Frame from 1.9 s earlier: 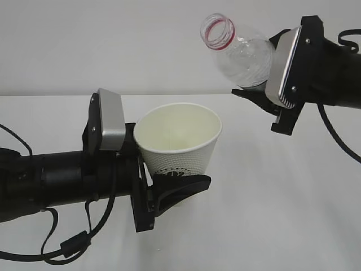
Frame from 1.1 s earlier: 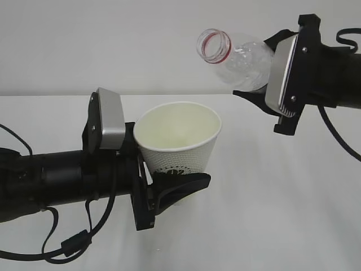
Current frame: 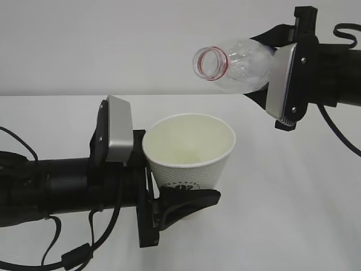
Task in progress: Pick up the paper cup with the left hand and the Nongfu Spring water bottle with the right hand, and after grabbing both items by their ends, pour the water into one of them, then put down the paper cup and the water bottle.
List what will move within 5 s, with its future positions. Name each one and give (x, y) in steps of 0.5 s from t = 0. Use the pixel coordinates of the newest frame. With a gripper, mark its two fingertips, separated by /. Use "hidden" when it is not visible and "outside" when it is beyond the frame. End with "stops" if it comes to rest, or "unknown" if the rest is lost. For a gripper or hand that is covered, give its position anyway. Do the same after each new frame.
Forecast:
white paper cup: (188, 163) (190, 159) (190, 158) (190, 157) stops
robot's left gripper: (201, 155)/(213, 188) (201, 150)/(214, 180) (200, 149)/(214, 179) stops
robot's right gripper: (236, 83)/(242, 47) (237, 80)/(243, 43) (239, 76)/(244, 39) (241, 72)/(246, 35) (241, 71)/(245, 34) (241, 68)/(244, 31) (242, 66)/(245, 29) stops

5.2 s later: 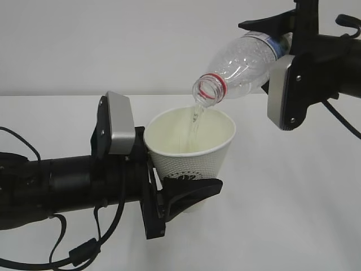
white paper cup: (189, 155) (189, 155) (189, 155) (189, 156) (189, 156) (189, 156) (190, 158) (191, 161) stops
robot's left gripper: (200, 147)/(213, 176) (200, 147)/(213, 176) (200, 147)/(213, 176) (200, 147)/(213, 176) (200, 147)/(213, 176) (199, 147)/(213, 176) (199, 148)/(213, 177) (200, 148)/(213, 177) (202, 154)/(215, 184) stops

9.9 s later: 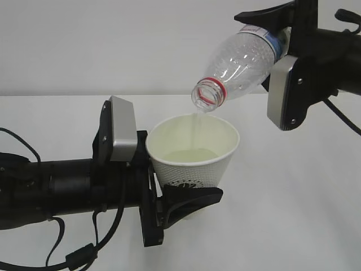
clear plastic water bottle: (248, 60) (248, 60) (248, 60) (248, 60) (248, 59) (248, 59) (248, 59) (248, 59) (248, 58) (249, 55) (250, 50)

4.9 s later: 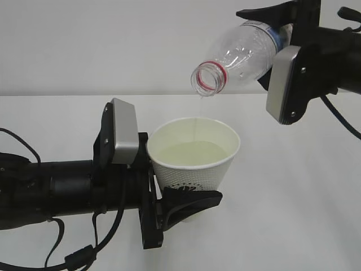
white paper cup: (192, 167) (192, 167) (192, 167) (192, 167) (192, 167) (192, 167) (192, 167) (192, 166) (191, 164) (182, 142) (165, 117)
clear plastic water bottle: (249, 53) (253, 43) (257, 34) (263, 28) (279, 31) (296, 35) (312, 56) (333, 78) (345, 88) stops
robot's left gripper: (202, 157)/(214, 187) (202, 157)/(214, 187) (202, 157)/(214, 187) (202, 157)/(214, 188) (202, 157)/(214, 188) (202, 157)/(214, 188) (202, 157)/(214, 188) (202, 157)/(214, 188) (201, 155)/(213, 185) (189, 134)/(206, 156) (166, 108)/(186, 124)
robot's right gripper: (238, 56)/(243, 17) (236, 56)/(246, 17) (233, 55)/(249, 18) (232, 54)/(250, 19) (243, 34)/(267, 6) (266, 52)/(294, 35) (281, 77)/(309, 66) (298, 99)/(328, 91) (311, 105)/(343, 97) stops

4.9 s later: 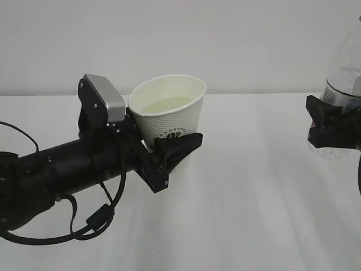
white paper cup: (169, 120) (145, 98) (117, 89) (89, 79) (56, 75) (22, 72) (30, 82) (46, 90) (60, 102) (64, 105) (64, 106)
clear plastic water bottle: (346, 89) (346, 89) (346, 89) (346, 89) (346, 89) (346, 89) (346, 89) (346, 90) (345, 92) (343, 97) (343, 99)
robot's left gripper: (171, 112)/(190, 129) (145, 96)/(168, 108) (123, 88)/(146, 98) (89, 80)/(112, 87) (48, 75)/(73, 78) (19, 74)/(45, 75) (30, 83)/(55, 83) (43, 90)/(66, 90) (55, 101)/(77, 101) (59, 106)/(80, 105) (56, 109)/(85, 108)
robot's right gripper: (312, 104)/(344, 96) (312, 103)/(344, 96) (312, 103)/(344, 96) (312, 103)/(344, 95) (312, 103)/(344, 95) (312, 103)/(344, 95) (312, 103)/(344, 95) (312, 105)/(343, 97) (311, 109)/(342, 100) (308, 115)/(339, 106) (308, 117)/(339, 108)

